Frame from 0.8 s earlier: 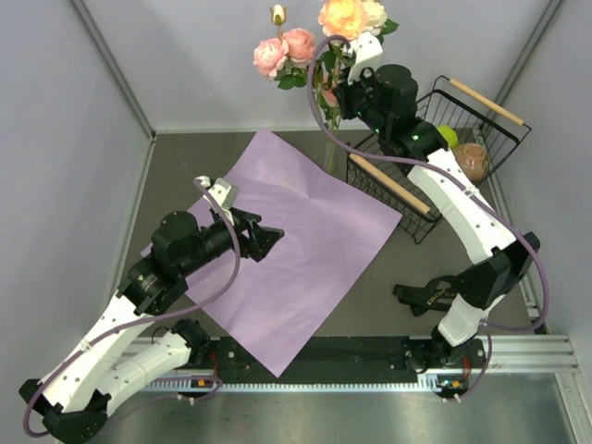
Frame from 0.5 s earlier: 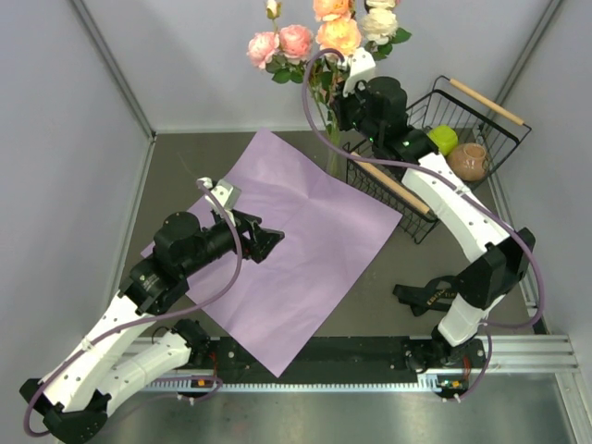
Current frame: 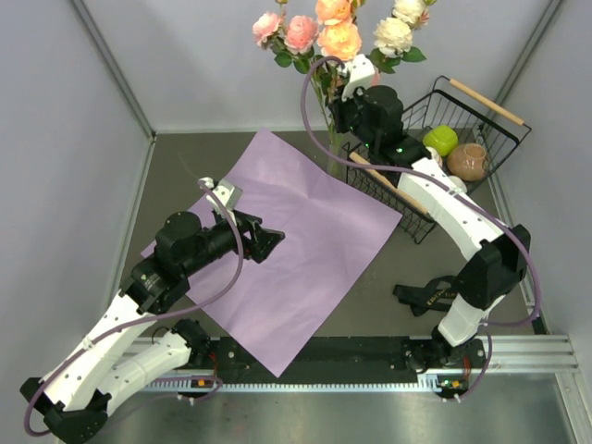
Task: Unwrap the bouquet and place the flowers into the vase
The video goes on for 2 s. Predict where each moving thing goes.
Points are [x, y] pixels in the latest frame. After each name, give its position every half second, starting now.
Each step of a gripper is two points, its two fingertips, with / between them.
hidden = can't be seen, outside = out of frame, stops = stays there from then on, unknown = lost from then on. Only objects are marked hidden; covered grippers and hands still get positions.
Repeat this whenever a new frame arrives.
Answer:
robot's right gripper: [331, 104]/[331, 104] [330, 112]/[331, 112] [328, 127]/[336, 124] [322, 136]/[345, 128] [337, 155]/[368, 145]

